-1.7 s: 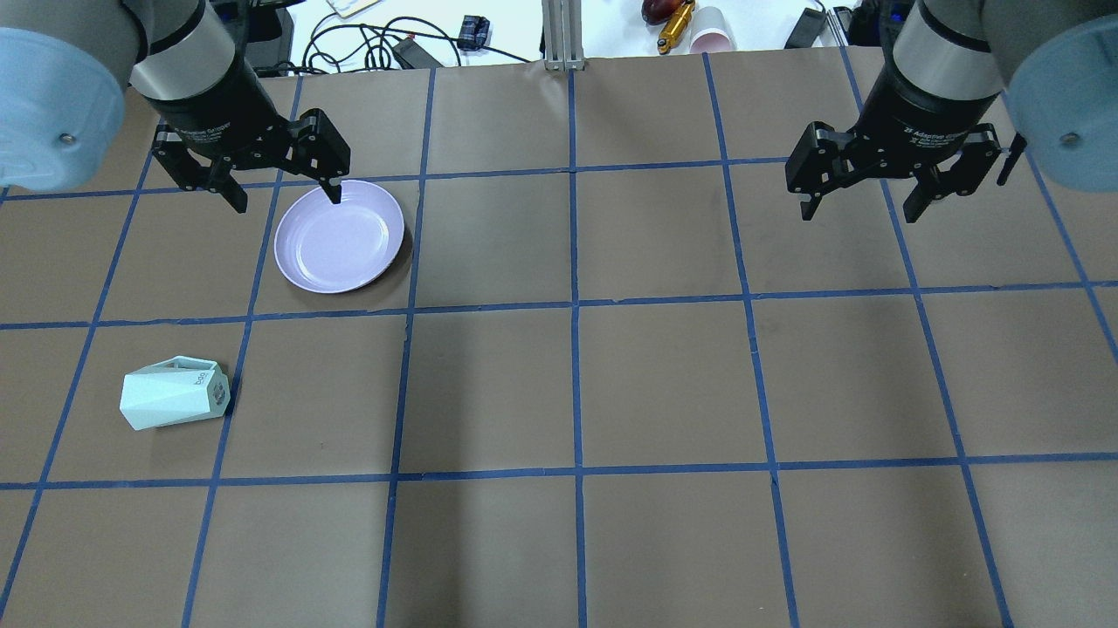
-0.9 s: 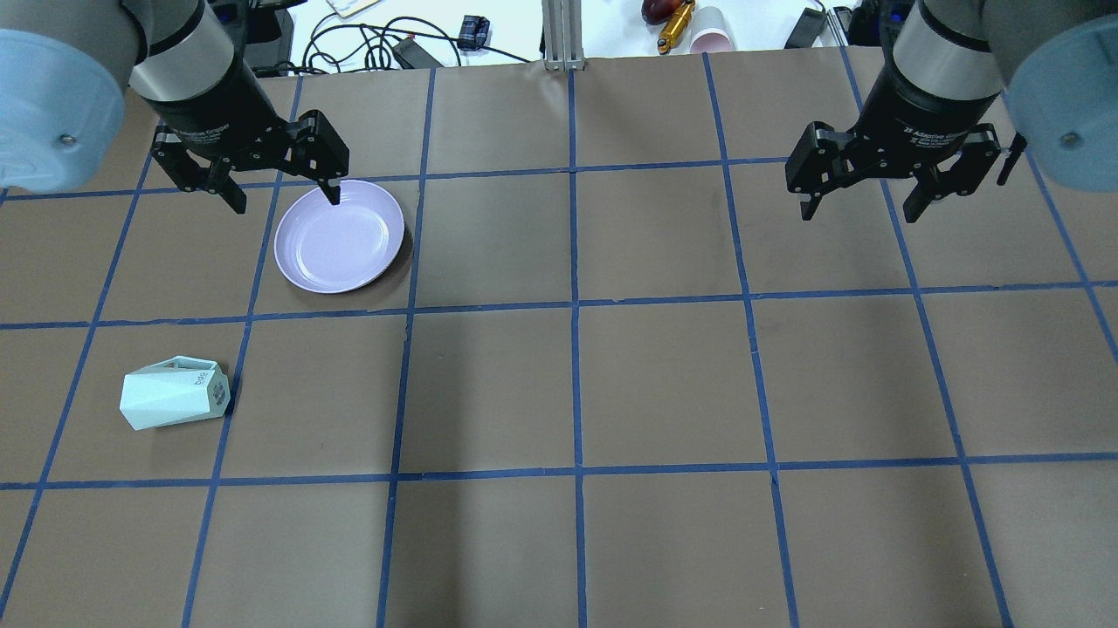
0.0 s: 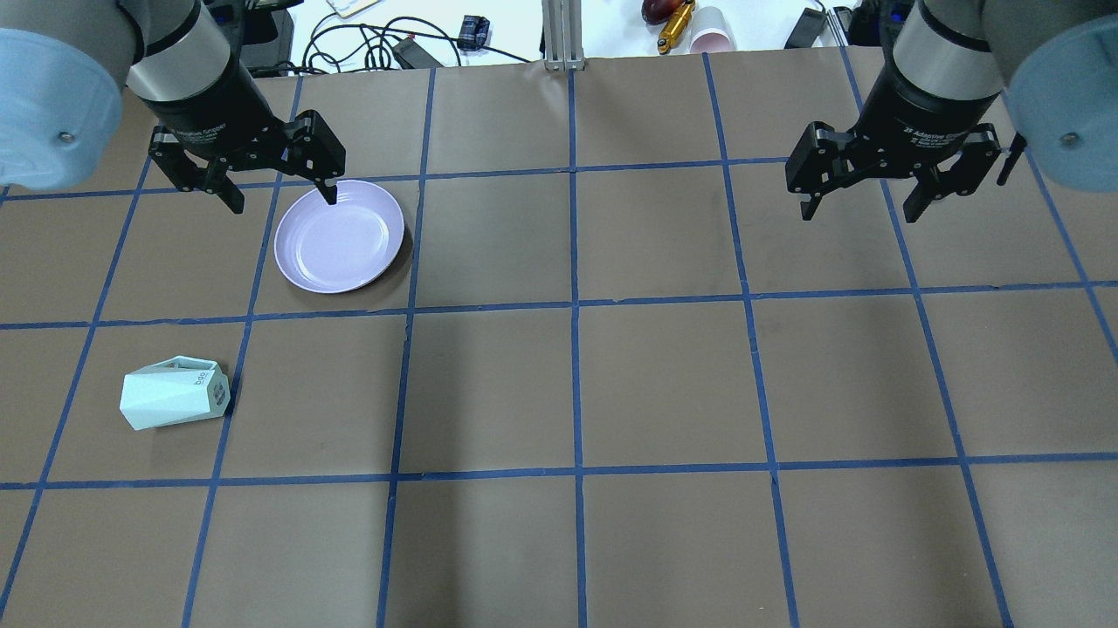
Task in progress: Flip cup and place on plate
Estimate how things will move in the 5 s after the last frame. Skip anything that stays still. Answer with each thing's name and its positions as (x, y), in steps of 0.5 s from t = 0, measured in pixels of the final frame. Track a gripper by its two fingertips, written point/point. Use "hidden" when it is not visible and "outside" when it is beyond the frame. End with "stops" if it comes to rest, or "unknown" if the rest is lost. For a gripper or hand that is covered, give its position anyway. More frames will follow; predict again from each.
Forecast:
robot's left gripper: (246, 207)/(331, 198) (246, 207)/(331, 197) (242, 206)/(327, 197) (234, 206)/(318, 195) (235, 208)/(319, 197) (223, 212)/(306, 199) (170, 221)/(249, 206) (80, 249)/(156, 232) (51, 290)/(118, 272) (43, 337)/(95, 319) (72, 368)/(109, 348)

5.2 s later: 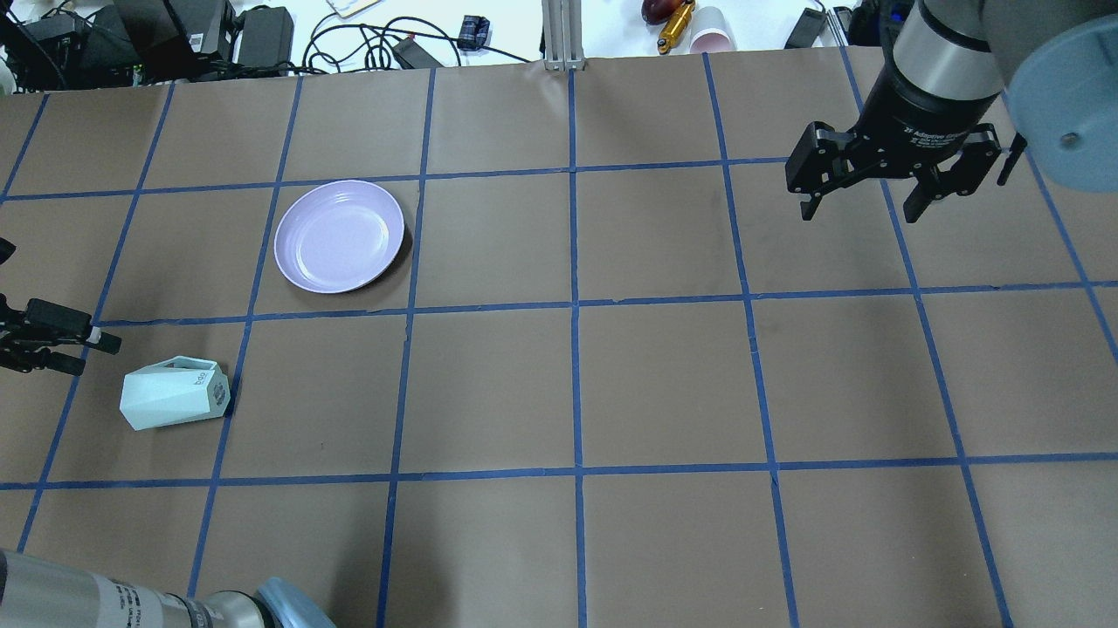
mint green faceted cup: (175, 394) (175, 394) (175, 394) (175, 394) (177, 392) (180, 389) (153, 366) (122, 340) (148, 278) (188, 206) (256, 193)
robot's left gripper: (86, 369)/(119, 348) (119, 375)/(146, 353) (134, 386)/(158, 362) (149, 389)/(170, 363) (165, 387)/(182, 360) (177, 378)/(182, 368) (156, 357)/(160, 351) (134, 332)/(138, 328) (111, 271)/(117, 268) (191, 189)/(199, 189) (284, 169)/(291, 169)

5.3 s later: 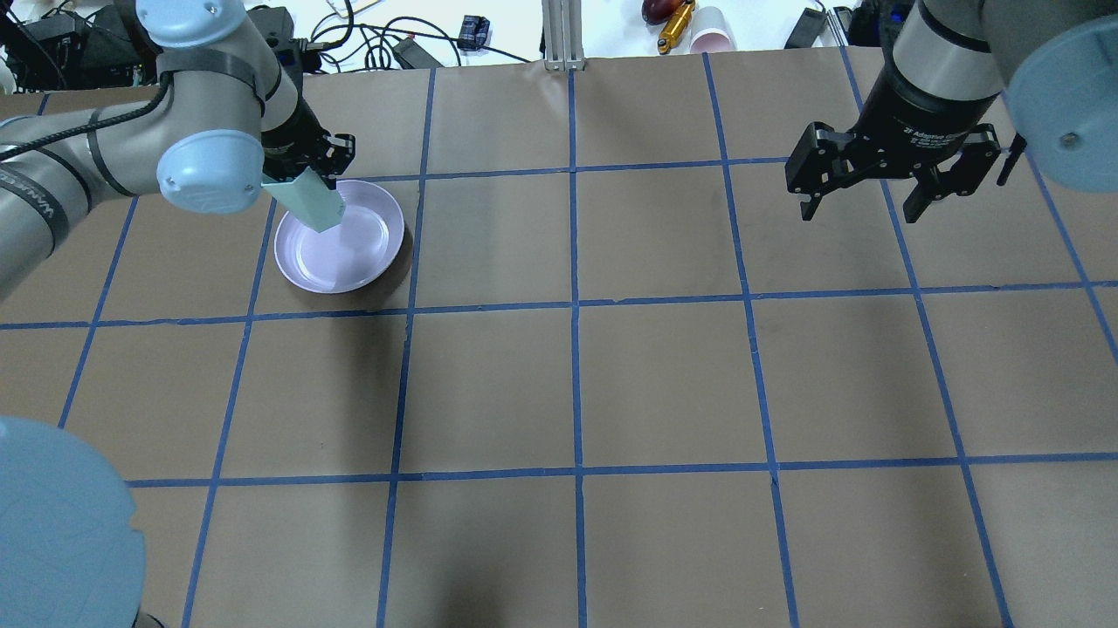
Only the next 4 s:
mint green faceted cup: (306, 195) (322, 216) stops
robot's left gripper: (325, 184)/(332, 183) (340, 205)/(346, 205) (345, 217)/(352, 216) (323, 216)/(372, 213) (301, 201)/(365, 196) (270, 169)/(342, 164) (252, 171)/(331, 165) (246, 196)/(328, 188) (241, 205)/(324, 198)

